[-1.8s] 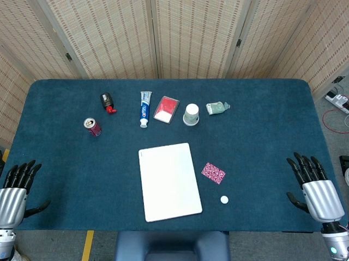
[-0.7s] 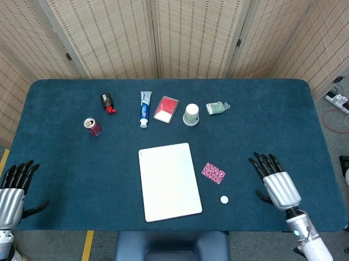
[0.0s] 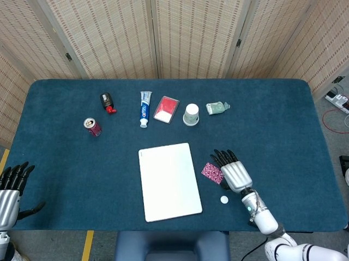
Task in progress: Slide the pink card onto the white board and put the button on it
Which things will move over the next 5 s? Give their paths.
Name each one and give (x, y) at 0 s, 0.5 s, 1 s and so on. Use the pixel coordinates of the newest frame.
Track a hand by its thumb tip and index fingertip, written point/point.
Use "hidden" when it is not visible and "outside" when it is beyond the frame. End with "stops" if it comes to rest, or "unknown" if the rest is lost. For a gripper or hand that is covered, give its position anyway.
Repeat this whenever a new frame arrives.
right robot hand: (221, 183)/(210, 155) (215, 183)/(205, 156) (216, 182)/(205, 155) (224, 178)/(215, 151) (228, 180)/(221, 154) (229, 182)/(224, 159) (225, 180)/(221, 161) stops

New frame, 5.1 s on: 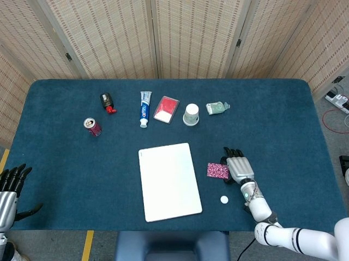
pink patterned card: (218, 171) (210, 171) (188, 174) (180, 175) stops
white round button: (224, 200) (224, 200) hidden (224, 200) (224, 200) (224, 200) (224, 200) (224, 199) (224, 199) (218, 194) (198, 183)
right robot hand: (224, 179)/(221, 163) (218, 181)/(213, 164) (196, 181)/(190, 165) (196, 184)/(186, 161) (221, 196)/(211, 176) (233, 206)/(224, 190) (231, 207)/(223, 194) (227, 205)/(221, 195) (225, 203)/(221, 195) (220, 199)/(215, 191) (199, 188)/(194, 179)

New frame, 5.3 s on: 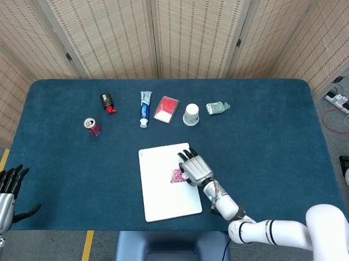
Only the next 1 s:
left robot hand: (40, 204)/(29, 169) (42, 204)/(31, 168) (48, 200)/(36, 163)
right robot hand: (187, 181)/(182, 171) (190, 177)/(179, 155) (240, 176)/(232, 148)

